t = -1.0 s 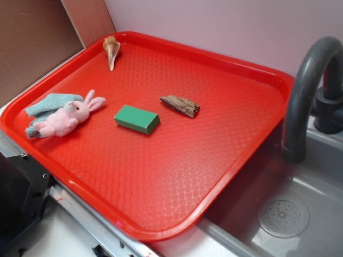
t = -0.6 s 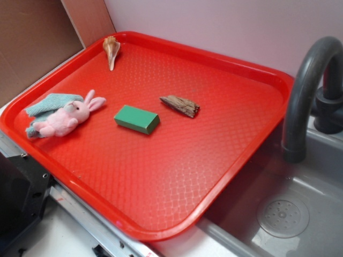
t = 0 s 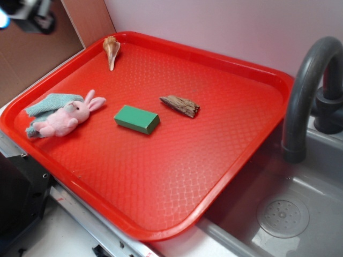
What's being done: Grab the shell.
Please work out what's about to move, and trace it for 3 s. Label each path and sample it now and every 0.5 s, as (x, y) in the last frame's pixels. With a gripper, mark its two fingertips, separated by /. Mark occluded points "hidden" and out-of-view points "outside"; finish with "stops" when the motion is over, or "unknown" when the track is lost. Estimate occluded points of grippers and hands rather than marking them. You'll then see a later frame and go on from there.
robot's right gripper: (7, 31)/(45, 34) (50, 40)/(86, 39) (71, 50)/(106, 47) (88, 57)/(121, 55) (99, 56)/(130, 54) (104, 56)/(133, 54) (109, 57)/(130, 55)

